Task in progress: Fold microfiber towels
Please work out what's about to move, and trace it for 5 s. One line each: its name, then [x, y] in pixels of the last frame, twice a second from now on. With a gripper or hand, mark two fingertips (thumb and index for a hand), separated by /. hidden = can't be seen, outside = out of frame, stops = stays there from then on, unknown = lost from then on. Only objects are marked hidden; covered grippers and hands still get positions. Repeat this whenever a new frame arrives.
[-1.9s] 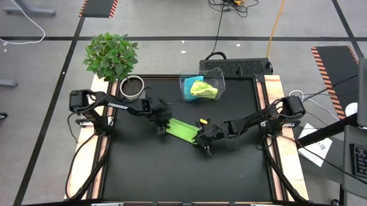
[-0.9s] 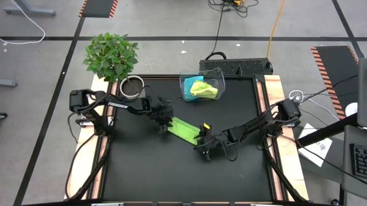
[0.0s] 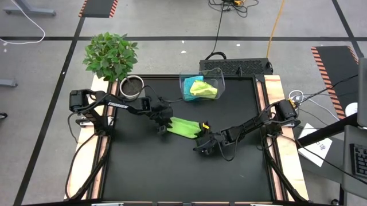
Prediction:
green microfiber towel: [184, 128] [183, 125] [184, 125] [184, 126] [186, 126] [187, 122] [189, 112] [197, 88] [201, 79] [204, 73] [204, 74]
left gripper: [173, 128]/[173, 122] [174, 124]/[174, 122] [176, 124]/[176, 123] [177, 125]/[177, 124] [180, 125]/[180, 123] [181, 120]/[181, 118] [181, 108]/[181, 106] [186, 84]/[186, 82] [191, 76]/[191, 74] [195, 71]/[195, 69] [195, 73]/[195, 71]
right gripper: [193, 149]/[194, 134] [193, 139]/[194, 130] [193, 133]/[193, 128] [193, 130]/[193, 128] [193, 130]/[193, 128] [194, 127]/[194, 125] [197, 116]/[197, 114] [210, 91]/[210, 89] [213, 80]/[214, 78] [215, 72]/[215, 70] [213, 71]/[214, 69]

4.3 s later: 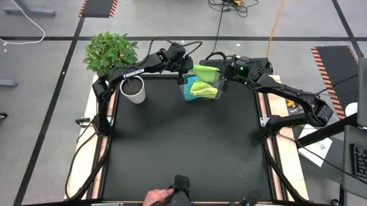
green microfiber towel: [204, 73] [204, 73] [204, 76] [204, 79] [205, 82] [202, 81] [200, 81] stops
left gripper: [194, 70]/[194, 69] [195, 72]/[195, 70] [194, 75]/[194, 73] [195, 80]/[195, 78] [195, 84]/[195, 82] [192, 86]/[194, 80] [191, 85]/[193, 77] [193, 95]/[194, 90] [195, 129]/[195, 127] [185, 141]/[185, 140] [168, 141]/[168, 139]
right gripper: [215, 73]/[216, 71] [213, 70]/[214, 68] [213, 73]/[214, 71] [214, 76]/[214, 74] [214, 79]/[214, 76] [214, 83]/[213, 76] [217, 83]/[216, 74] [213, 88]/[213, 82] [210, 113]/[211, 111] [220, 125]/[220, 123] [221, 133]/[221, 131]
hand on the left: [165, 200]/[173, 190] [165, 197]/[174, 187] [166, 199]/[174, 189] [166, 202]/[174, 193] [167, 204]/[174, 198] [167, 205]/[174, 198] [169, 205]/[175, 199] outside outside outside outside

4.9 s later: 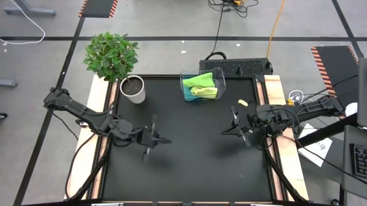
left gripper: [171, 142]/[171, 141] [159, 136]/[159, 134] [147, 129]/[147, 128] [147, 119]/[147, 117] [139, 118]/[139, 117] [138, 120]/[138, 118] [139, 122]/[139, 121] [140, 122]/[140, 121] [143, 124]/[143, 123] stops
right gripper: [221, 134]/[221, 132] [221, 131]/[221, 130] [221, 129]/[221, 127] [221, 128]/[221, 126] [227, 128]/[227, 126] [228, 123]/[228, 121] [230, 122]/[230, 121] [230, 126]/[230, 124] [231, 126]/[231, 125] [231, 126]/[231, 124] [229, 122]/[229, 120]

